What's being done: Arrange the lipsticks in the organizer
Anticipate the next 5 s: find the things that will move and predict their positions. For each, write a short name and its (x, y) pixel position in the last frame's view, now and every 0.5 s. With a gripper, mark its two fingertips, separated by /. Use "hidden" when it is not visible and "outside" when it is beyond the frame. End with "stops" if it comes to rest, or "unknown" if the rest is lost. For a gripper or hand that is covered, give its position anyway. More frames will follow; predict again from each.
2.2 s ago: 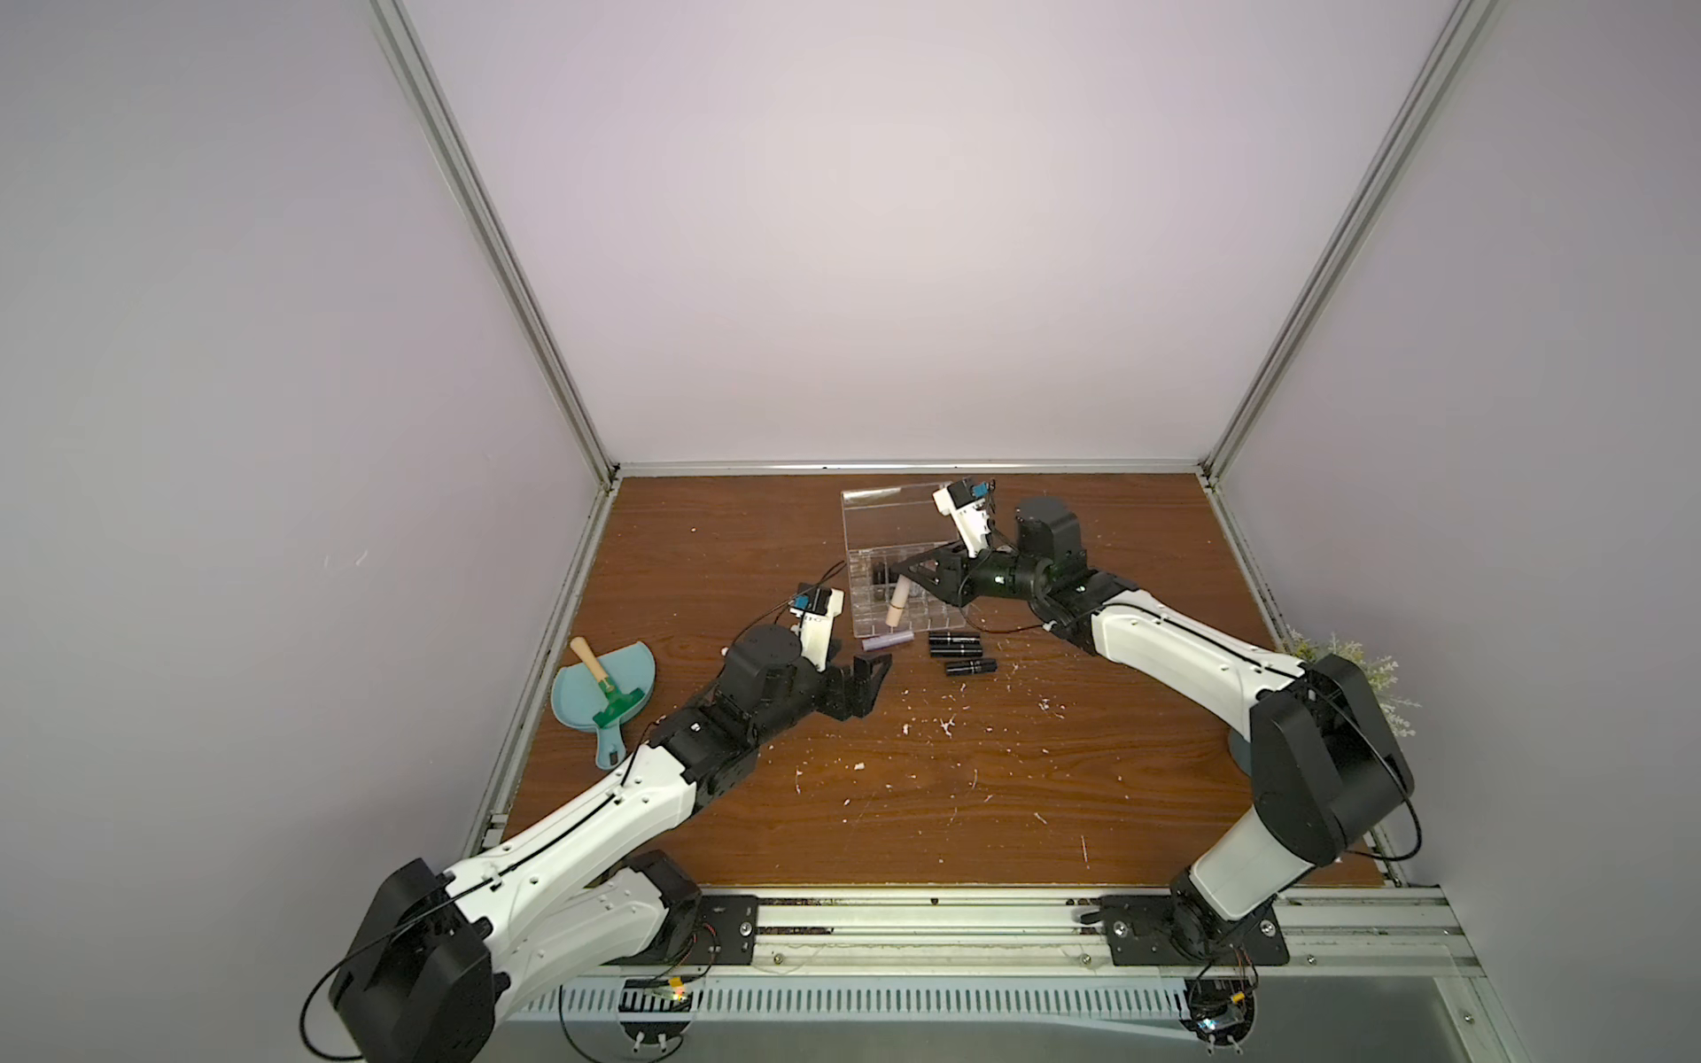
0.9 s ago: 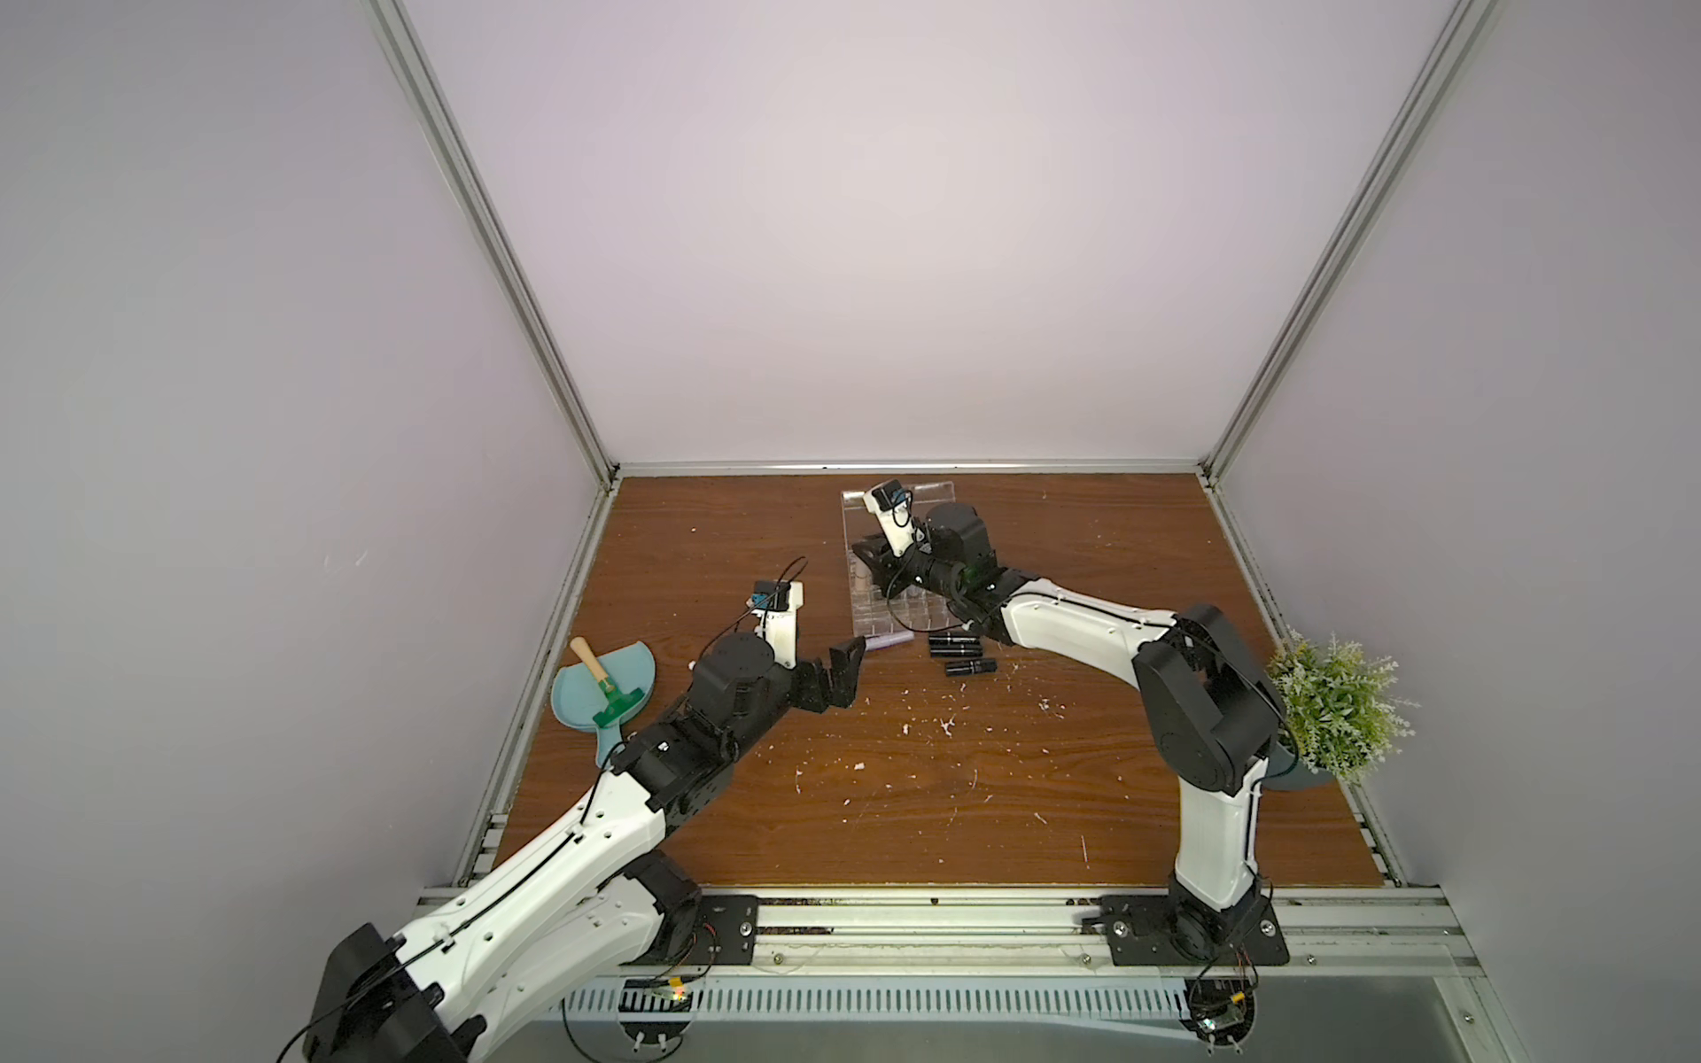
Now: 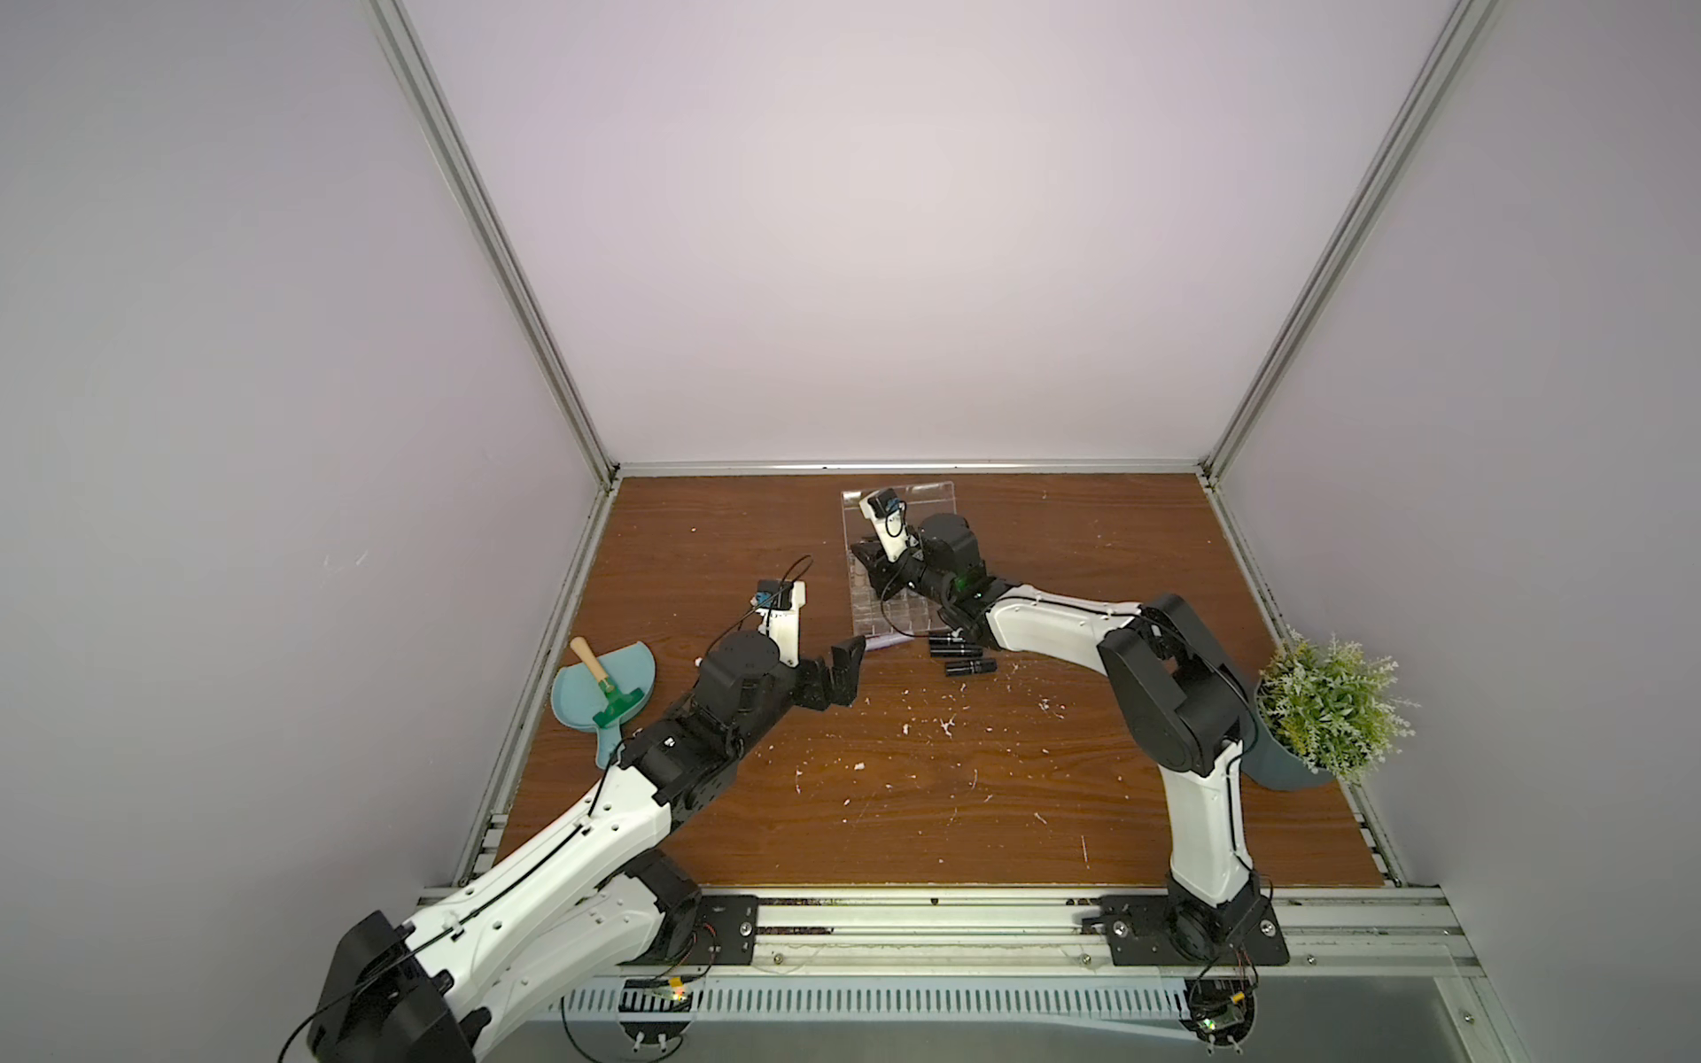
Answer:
robot's left gripper: (798, 629)/(862, 640) (798, 630)/(862, 640) (800, 630)/(864, 641) (802, 627)/(865, 638) (817, 637)/(874, 652) (886, 649)/(936, 672) (923, 651)/(965, 675) (943, 657)/(980, 680) (955, 662)/(989, 684) stops
robot's right gripper: (855, 545)/(863, 539) (855, 545)/(863, 539) (854, 546)/(864, 539) (854, 552)/(866, 542) (892, 561)/(918, 542) (985, 622)/(1025, 603) (1056, 607)/(1093, 605) stops

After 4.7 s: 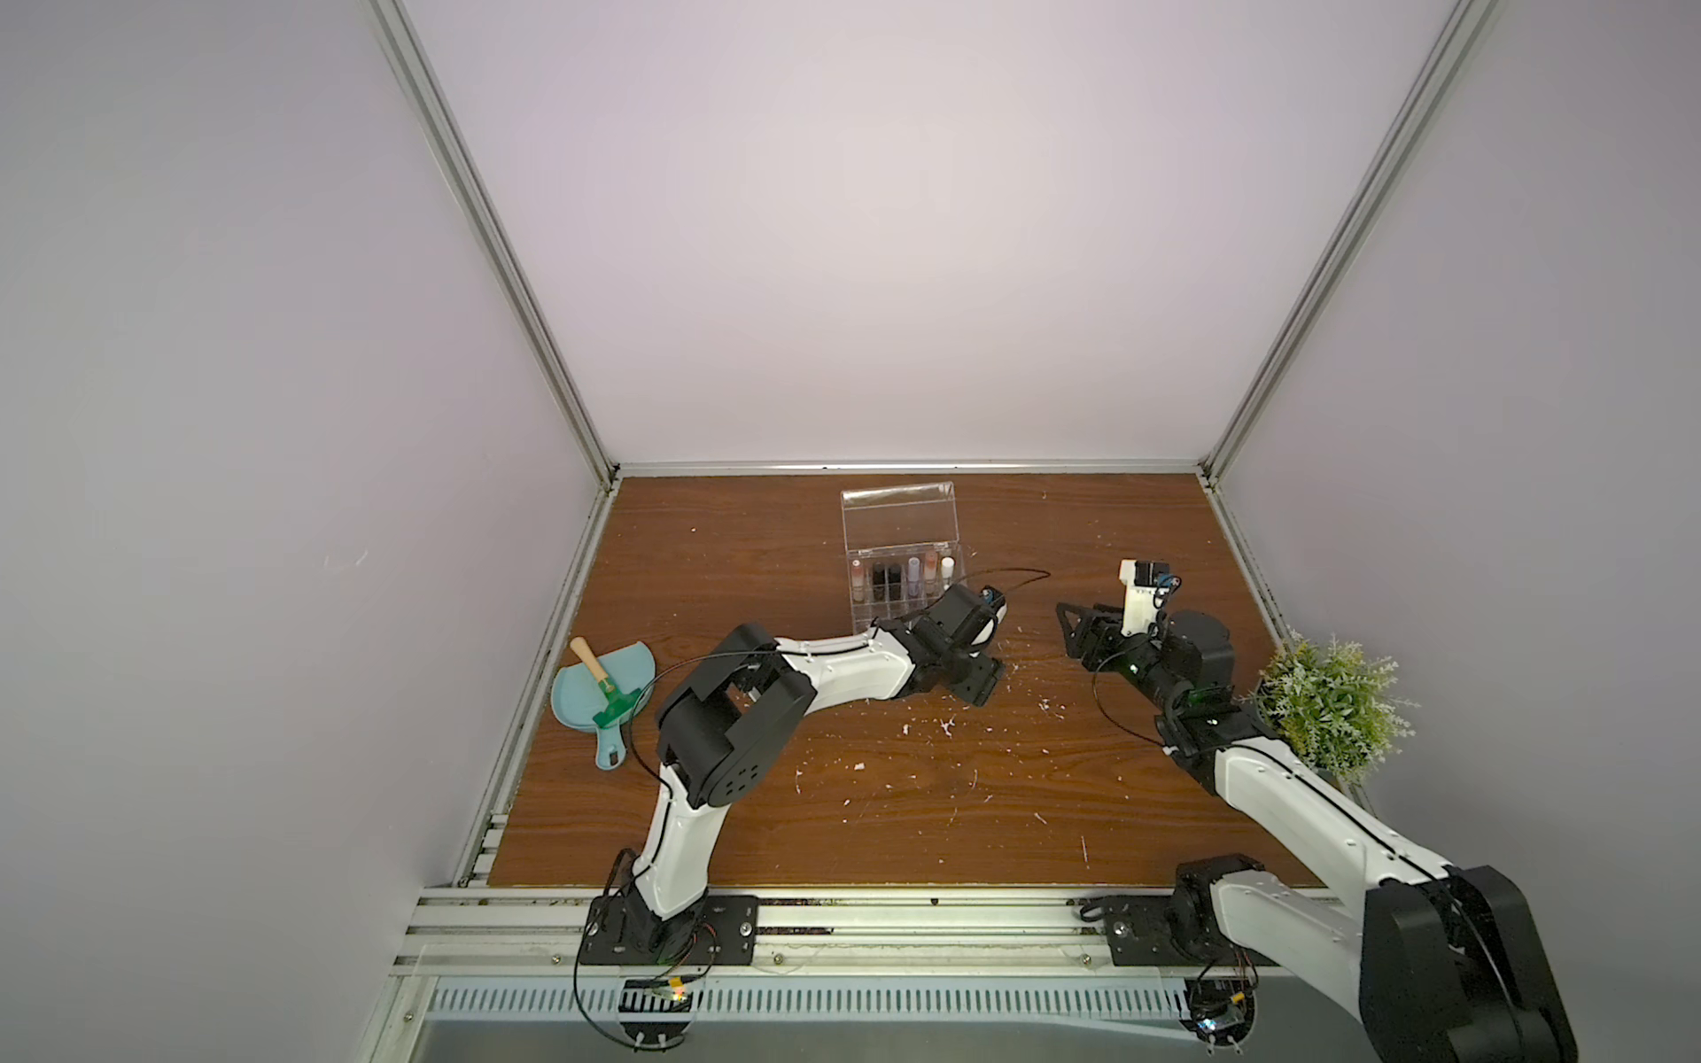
robot's right gripper: (1058, 606)/(1091, 605) (1058, 606)/(1090, 605) (1058, 606)/(1091, 605) (1059, 605)/(1092, 604) (1043, 606)/(1072, 600) (1035, 618)/(1060, 609) (1039, 619)/(1066, 611) (1043, 617)/(1069, 610) (1044, 618)/(1071, 611) (1028, 635)/(1049, 623) (1018, 644)/(1021, 631)

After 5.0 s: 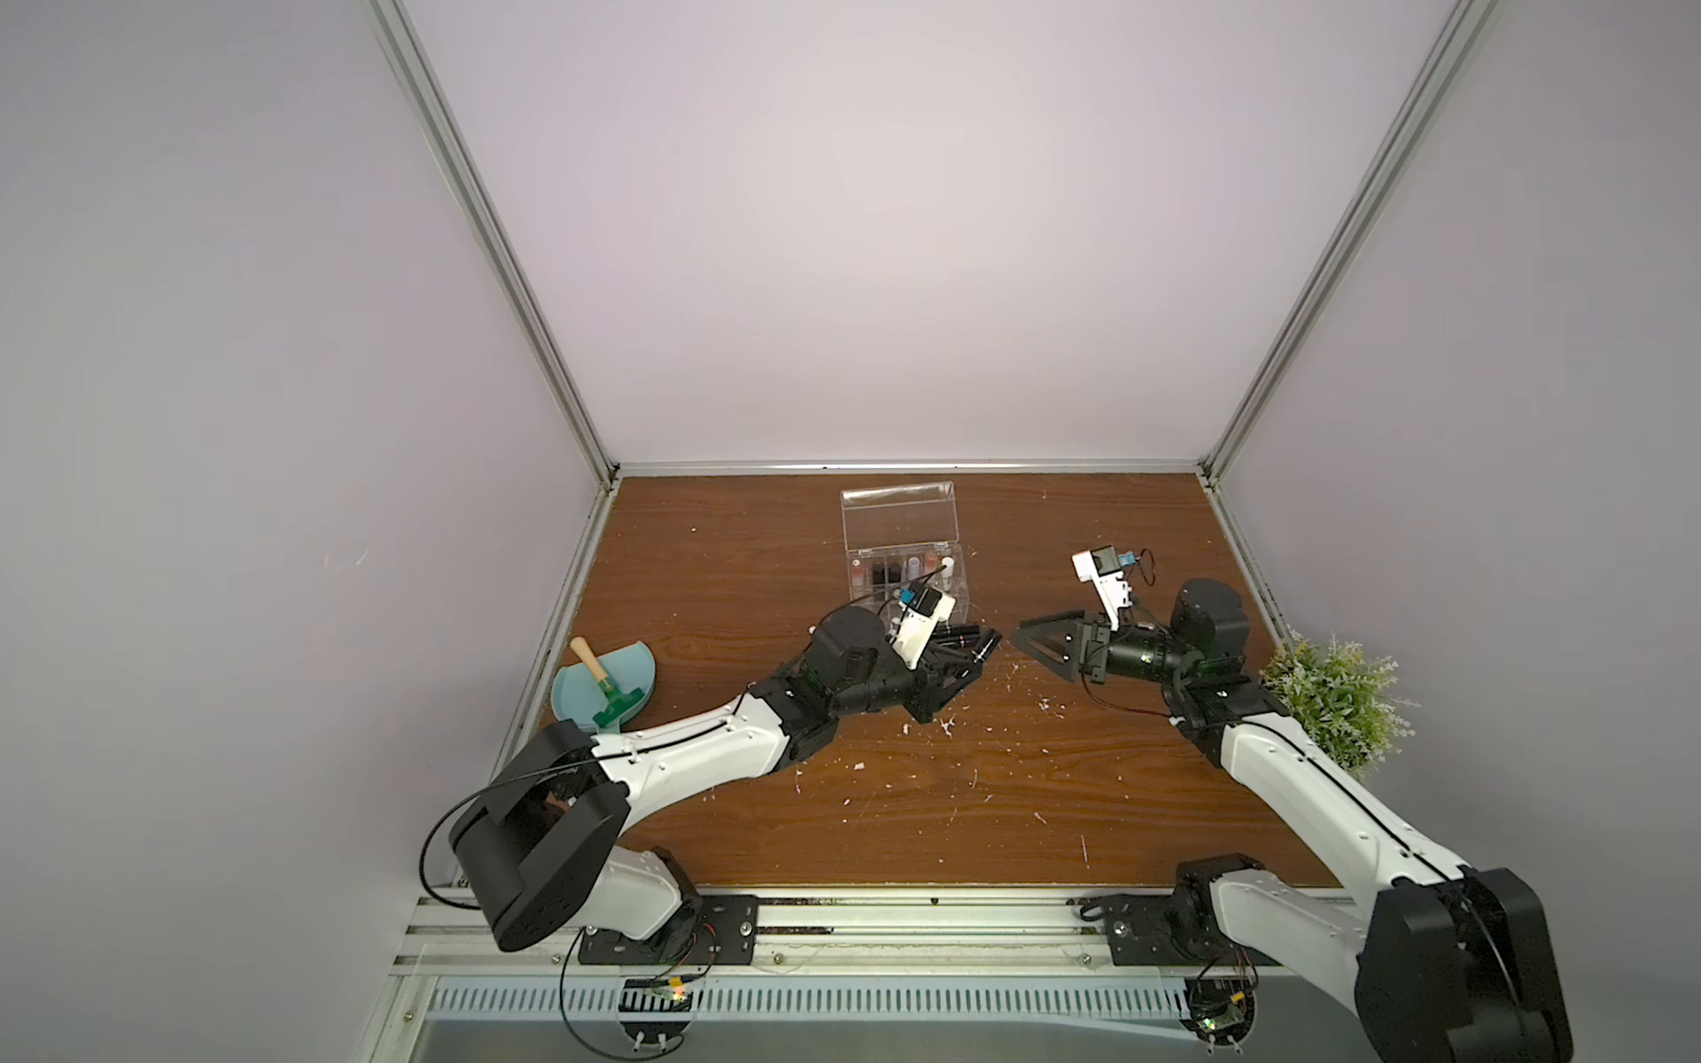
black lipstick with silver band: (981, 651) (973, 655) (972, 655) (973, 654) (969, 646) (947, 603) (888, 586) (866, 585) stops
robot's left gripper: (970, 663)/(980, 671) (973, 661)/(982, 669) (973, 660)/(982, 669) (972, 661)/(980, 670) (942, 651)/(979, 679) (860, 633)/(911, 652) (792, 639)/(844, 645) (769, 646)/(820, 647) stops
robot's right gripper: (1018, 644)/(1021, 631) (993, 657)/(993, 646) (987, 641)/(988, 634) (987, 639)/(987, 635) (984, 630)/(986, 627) (959, 583)/(965, 580) (888, 561)/(896, 556) (859, 569)/(868, 562) stops

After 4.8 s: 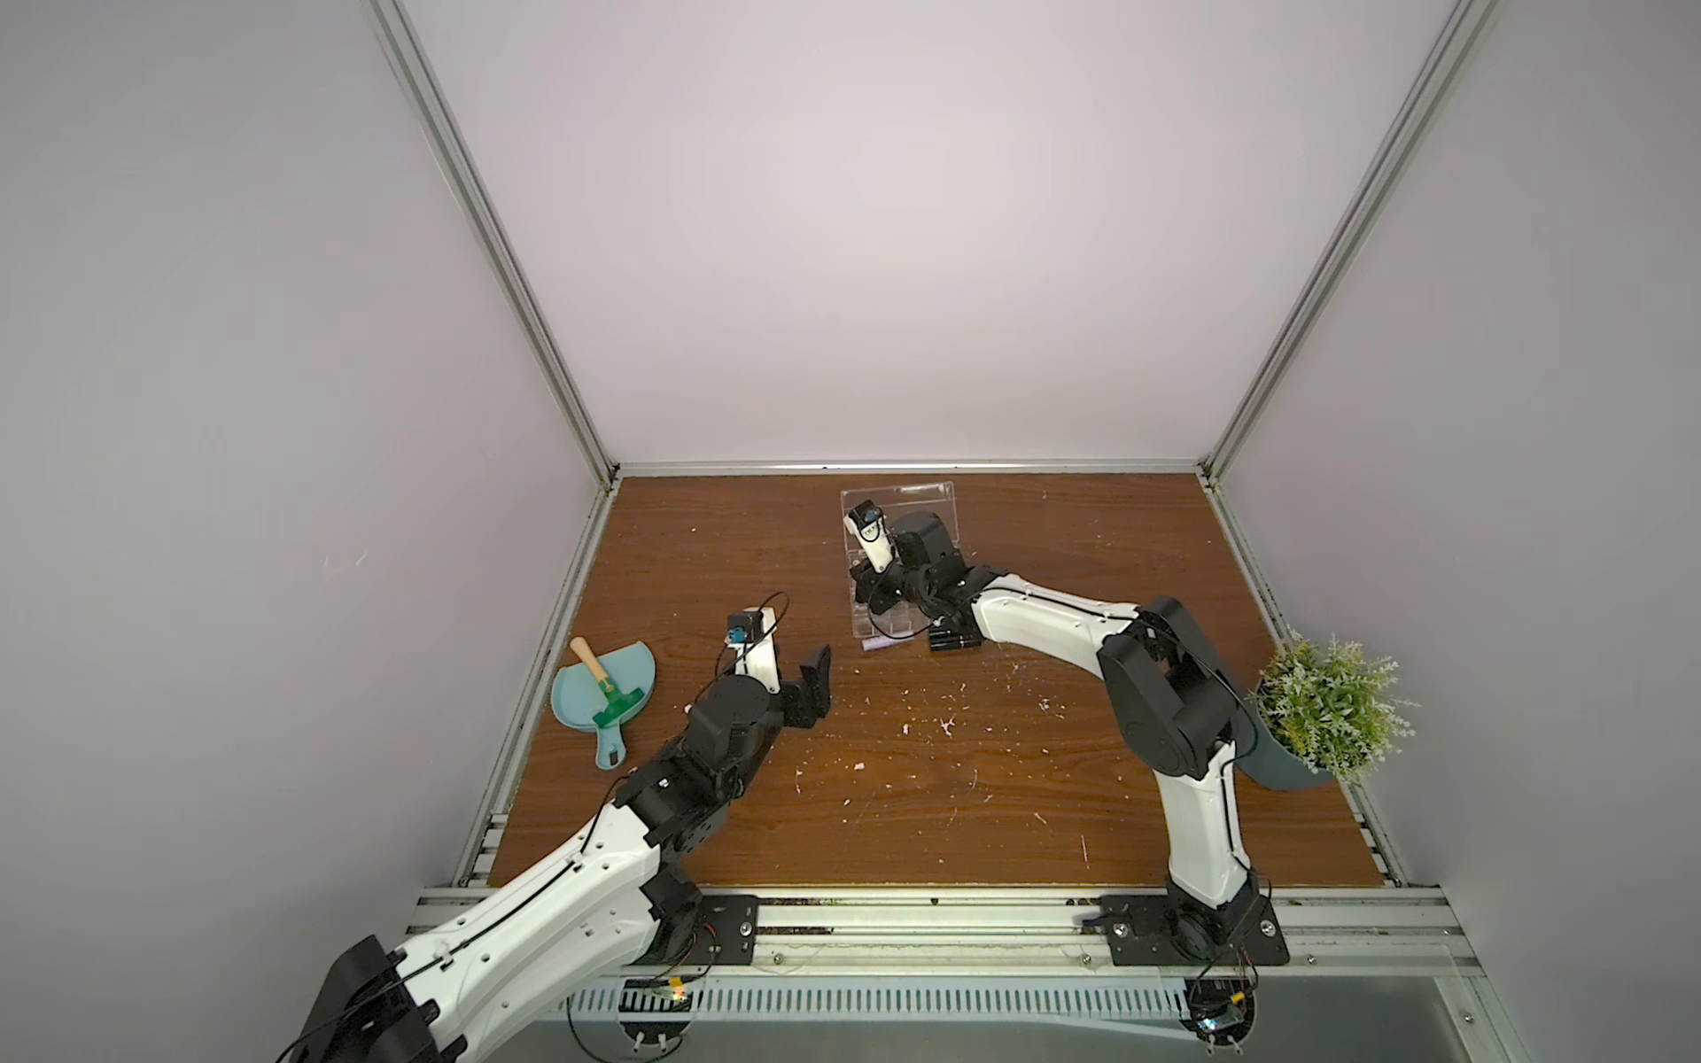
robot's left gripper: (778, 646)/(827, 648) (786, 648)/(836, 652) (833, 640)/(883, 652) (846, 662)/(893, 677) (884, 658)/(932, 676) (916, 654)/(961, 675) (926, 649)/(971, 670) (935, 638)/(980, 659) (941, 642)/(986, 663) (951, 647)/(996, 670) (957, 637)/(1000, 664)
robot's right gripper: (854, 568)/(863, 561) (846, 574)/(868, 557) (891, 590)/(923, 567) (995, 610)/(1049, 595) (980, 632)/(1024, 620) (999, 614)/(1039, 606) stops

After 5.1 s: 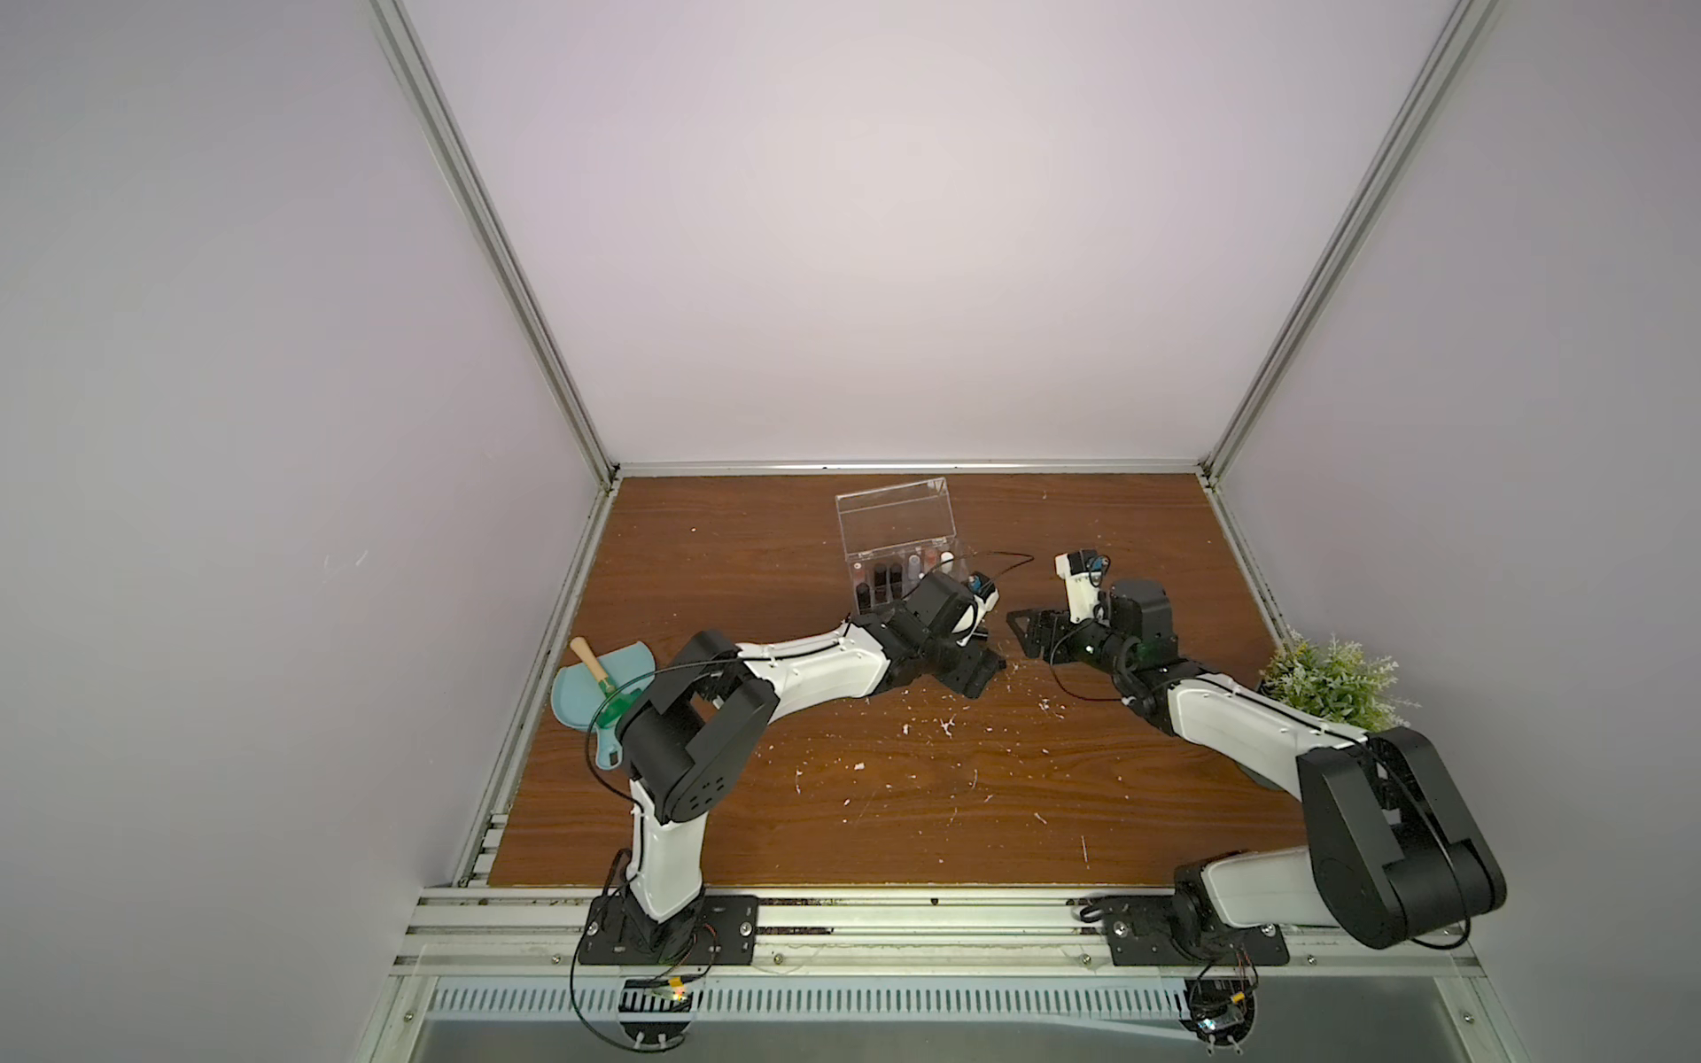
robot's left gripper: (955, 641)/(998, 671) (952, 661)/(988, 693) (963, 664)/(989, 687) (960, 679)/(973, 690) (957, 663)/(971, 674) (937, 671)/(978, 703) (954, 689)/(987, 719) (967, 707)/(980, 720) (961, 696)/(972, 706) (958, 659)/(969, 667) (960, 659)/(971, 667)
robot's right gripper: (1009, 614)/(1044, 610) (1011, 614)/(1045, 610) (1013, 614)/(1046, 610) (1012, 614)/(1045, 611) (1000, 614)/(1027, 608) (999, 617)/(1020, 609) (1034, 605)/(1060, 599) (1043, 605)/(1069, 601) (1037, 610)/(1057, 606) (1005, 634)/(1008, 624) (978, 646)/(978, 636)

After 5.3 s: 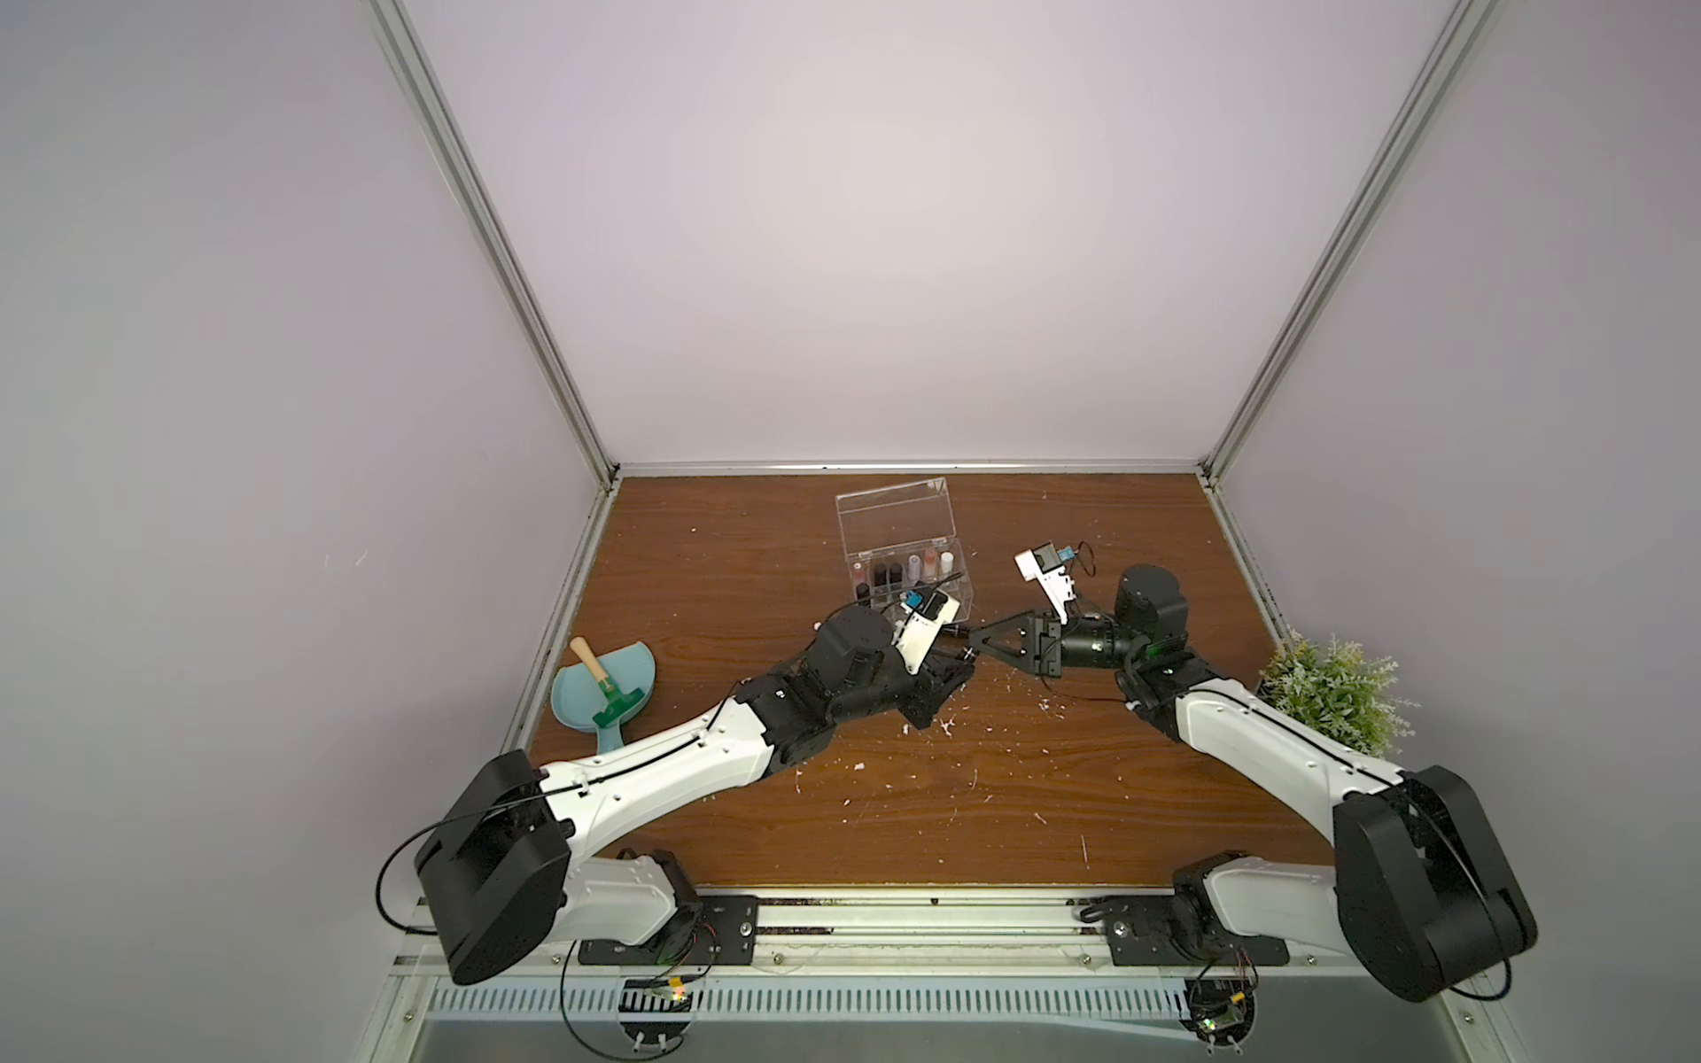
black lipstick: (960, 651) (952, 619) (901, 585) (880, 576) (882, 583) (882, 589) (882, 595) (885, 598) (885, 598) hidden hidden
robot's left gripper: (959, 659)/(970, 668) (898, 632)/(953, 663) (811, 631)/(875, 645) (791, 634)/(858, 644) (788, 633)/(855, 642) (789, 635)/(856, 645) (790, 636)/(856, 646) (815, 649)/(878, 668) (831, 656)/(890, 681) (851, 644)/(908, 668) (864, 646)/(920, 668)
robot's right gripper: (975, 645)/(975, 641) (965, 601)/(966, 598) (901, 575)/(908, 571) (881, 557)/(890, 552) (886, 560)/(895, 555) (885, 565)/(894, 559) (881, 579)/(890, 573) (881, 586)/(919, 563) (949, 604)/(995, 582) (978, 596)/(1024, 579) (980, 594)/(1026, 579)

